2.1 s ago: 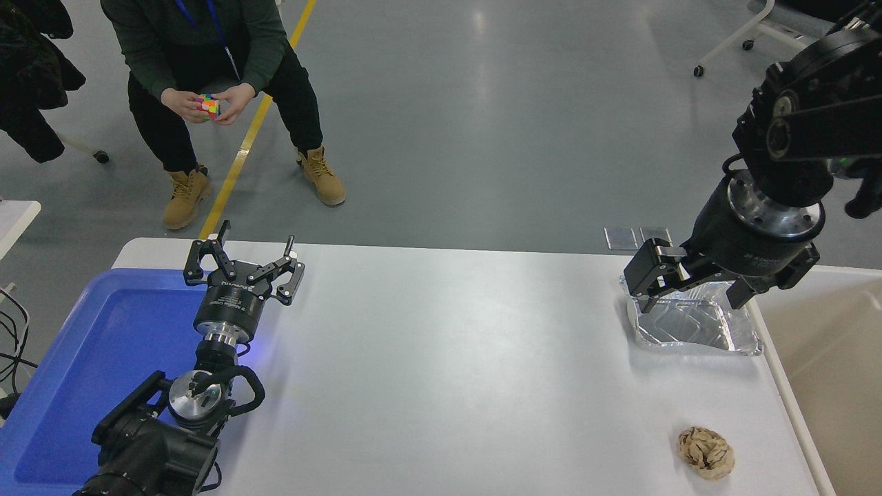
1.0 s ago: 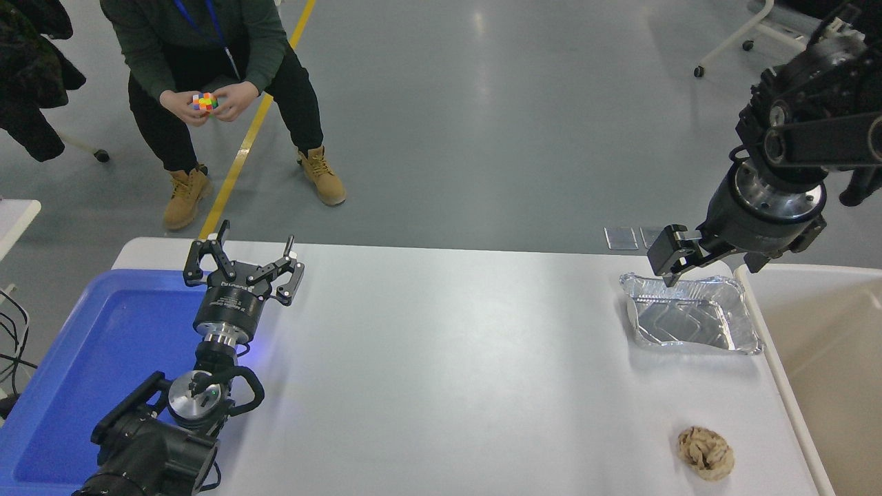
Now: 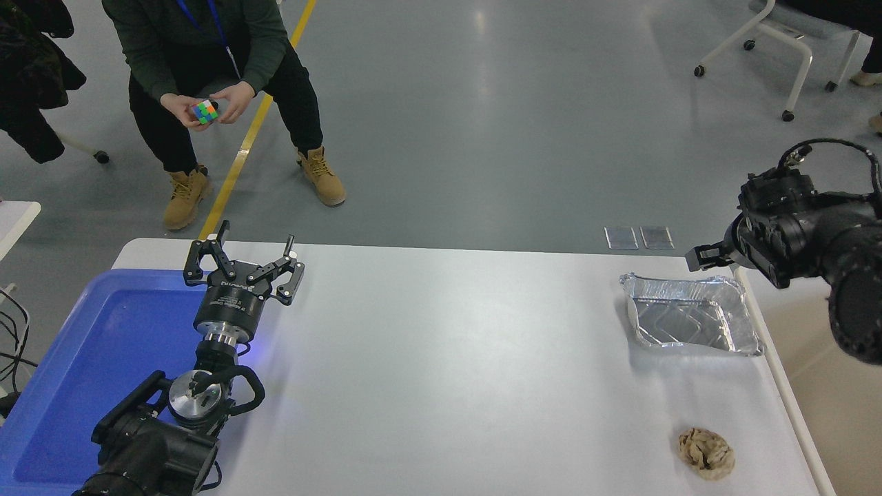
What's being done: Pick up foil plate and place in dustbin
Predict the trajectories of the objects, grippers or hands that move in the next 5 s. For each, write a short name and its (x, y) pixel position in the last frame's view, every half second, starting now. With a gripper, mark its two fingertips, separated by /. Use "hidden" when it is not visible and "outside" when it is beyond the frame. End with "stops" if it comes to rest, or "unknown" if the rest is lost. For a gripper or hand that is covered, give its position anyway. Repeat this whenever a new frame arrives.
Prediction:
robot's right gripper: (711, 263)/(772, 251) (723, 298)/(782, 288) (722, 325)/(780, 317) (728, 314)/(787, 308) (726, 302)/(786, 302) (750, 304)/(805, 335) (765, 302)/(793, 353) (732, 321)/(741, 373) (708, 344)/(713, 390) (706, 370)/(708, 383) (708, 365)/(708, 365)

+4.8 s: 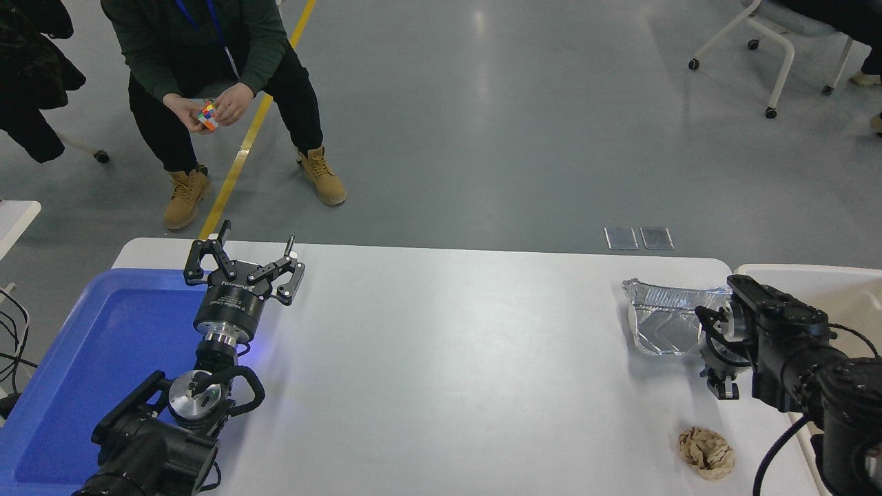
aluminium foil tray: (688, 320) (688, 305) (708, 230) (761, 157) (831, 112) hidden (871, 300) (865, 328) (850, 361) (831, 431) (827, 449)
wheeled chair with white legs: (774, 39) (770, 37) (785, 42) (801, 43) (814, 45) stops
robot's right gripper: (706, 370)/(706, 370) (713, 350)/(713, 350) (738, 274)/(738, 274) (780, 178)/(780, 178) outside outside outside outside outside outside outside

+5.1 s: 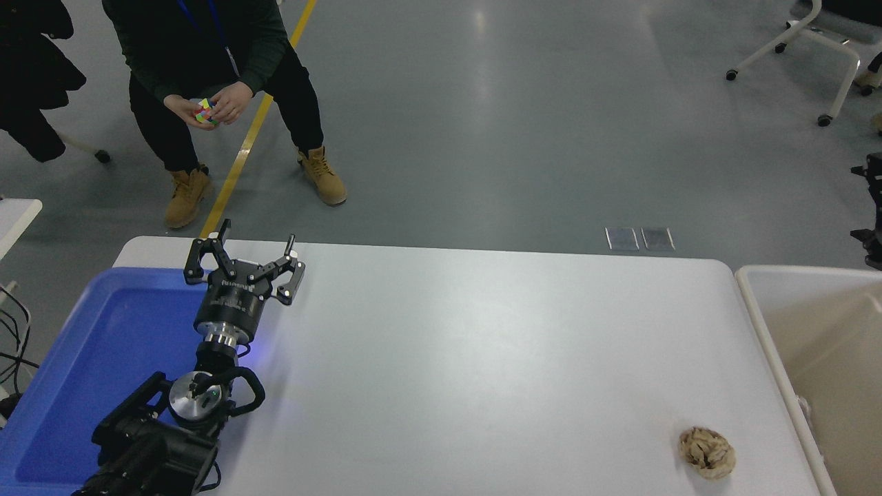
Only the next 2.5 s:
robot's right gripper: (880, 201)/(877, 259) (779, 61)/(796, 122) (705, 32)/(754, 77) (619, 115)/(694, 125) (615, 242)/(697, 233) (645, 306)/(727, 300)

